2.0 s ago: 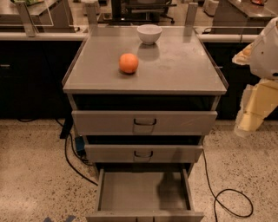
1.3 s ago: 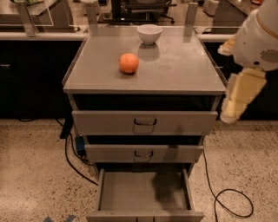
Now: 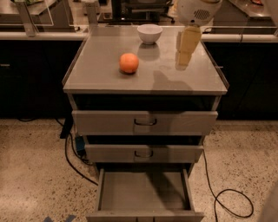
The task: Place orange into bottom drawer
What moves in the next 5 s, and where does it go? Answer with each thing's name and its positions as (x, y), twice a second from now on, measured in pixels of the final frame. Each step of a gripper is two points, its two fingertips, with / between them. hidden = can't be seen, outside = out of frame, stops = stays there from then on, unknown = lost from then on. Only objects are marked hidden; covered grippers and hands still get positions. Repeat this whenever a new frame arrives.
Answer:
robot gripper: (181, 68)/(172, 11) (160, 62)/(147, 14) (150, 65)/(135, 21) (144, 71)/(129, 30) (139, 75)/(124, 35) (134, 76)/(119, 37) (130, 77)/(113, 40) (131, 78)/(117, 40) (133, 79)/(121, 41) (133, 78)/(123, 43) (131, 75)/(124, 47)

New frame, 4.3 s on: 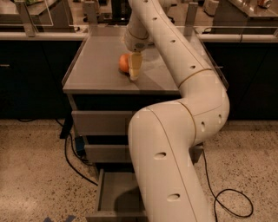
orange: (129, 63) (128, 62) (128, 62) (128, 61) (128, 61) (124, 52) (128, 39) (145, 50) (152, 54) (154, 54) (152, 52)
robot gripper: (134, 79)/(123, 41) (132, 76)/(124, 45) (130, 73)/(124, 50) (129, 71)/(125, 52) (129, 71)/(125, 52) (126, 62)/(120, 43) (131, 52)/(122, 29) (147, 63)/(141, 37) (153, 67)/(149, 41) (155, 68)/(150, 40) (151, 69)/(149, 36)

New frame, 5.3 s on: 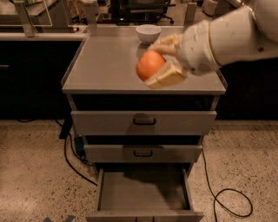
orange: (151, 66) (153, 78) (152, 97) (148, 120) (147, 147) (145, 174) (146, 185) (150, 188) (154, 189) (153, 188) (152, 187)
robot gripper: (149, 85)/(149, 49) (150, 96)/(152, 61) (147, 114)/(150, 80) (144, 137)/(148, 104) (141, 163)/(147, 132) (139, 189)/(147, 160) (139, 198)/(148, 172) (143, 198)/(152, 177) (148, 197)/(157, 180) (147, 196)/(156, 179) (147, 195)/(155, 179)

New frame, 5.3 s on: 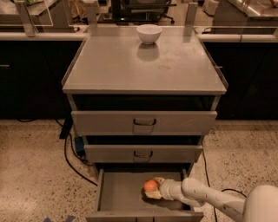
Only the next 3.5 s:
orange: (151, 186) (152, 184) (152, 181) (148, 182) (146, 182) (147, 184) stops
robot gripper: (146, 194)/(154, 179) (147, 191)/(154, 176) (147, 188)/(155, 173) (143, 189)/(151, 175) (142, 188)/(150, 174) (143, 190)/(150, 176) stops

